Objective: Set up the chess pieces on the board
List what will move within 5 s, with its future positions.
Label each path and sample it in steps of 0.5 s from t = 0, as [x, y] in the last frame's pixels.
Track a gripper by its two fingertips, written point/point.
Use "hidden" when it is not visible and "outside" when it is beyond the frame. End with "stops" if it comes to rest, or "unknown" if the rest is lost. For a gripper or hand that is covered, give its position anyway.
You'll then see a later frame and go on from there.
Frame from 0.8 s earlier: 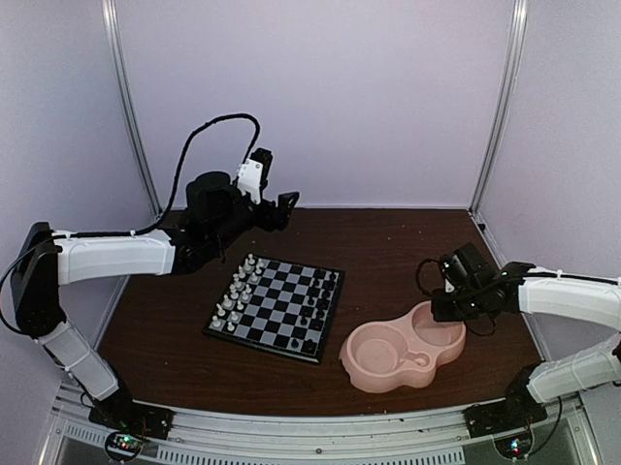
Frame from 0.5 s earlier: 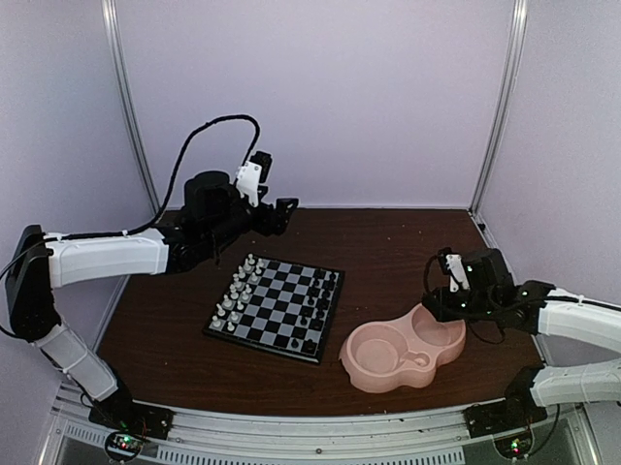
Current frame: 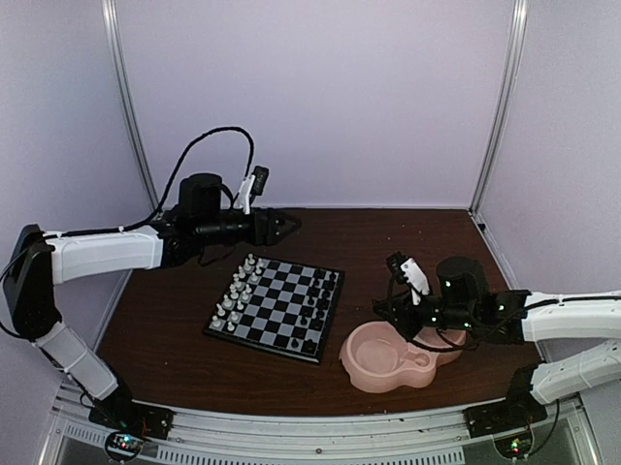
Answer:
black chess pawn: [375, 306] [350, 297] [338, 291] [333, 288] [329, 286] [327, 285] [324, 290] hidden hidden hidden hidden
left gripper: [301, 224]/[300, 221] [309, 255]/[309, 252] [329, 285]/[331, 277] [332, 291]/[334, 283] [331, 289]/[332, 282] [329, 287]/[330, 283] [325, 292]/[326, 288] [317, 308]/[319, 304] [309, 322]/[312, 319] [302, 330]/[305, 328] [299, 334]/[303, 330]
right gripper: [374, 308]/[375, 303] [349, 299]/[350, 296] [339, 293]/[340, 289] [333, 290]/[334, 286] [329, 288]/[330, 284] [327, 288]/[329, 282] [344, 295]/[349, 290] [399, 296]/[397, 271] [408, 305]/[402, 273] stops

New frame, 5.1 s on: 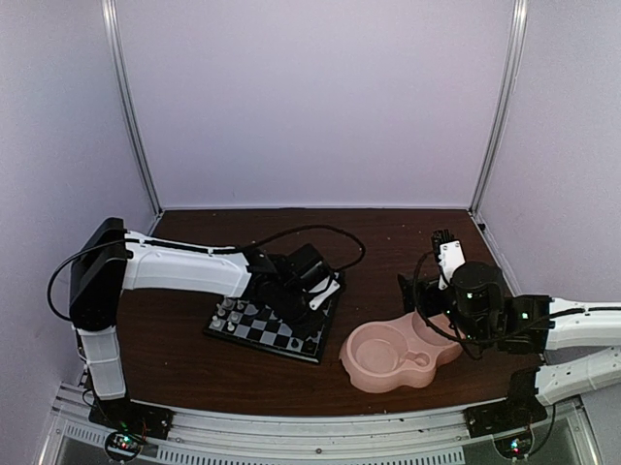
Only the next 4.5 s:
left gripper: [299, 334]/[303, 330] [299, 335]/[304, 330] [300, 335]/[305, 329] [293, 318]/[297, 312] [261, 298]/[264, 288] [189, 274]/[190, 256] [177, 283]/[178, 263] [179, 296]/[180, 276] [180, 291]/[181, 270] [180, 291]/[181, 269]
right gripper: [406, 308]/[399, 275] [407, 308]/[400, 274] [407, 307]/[401, 273] [418, 305]/[413, 270] [435, 297]/[432, 264] [461, 281]/[460, 255] [463, 279]/[463, 256] stops

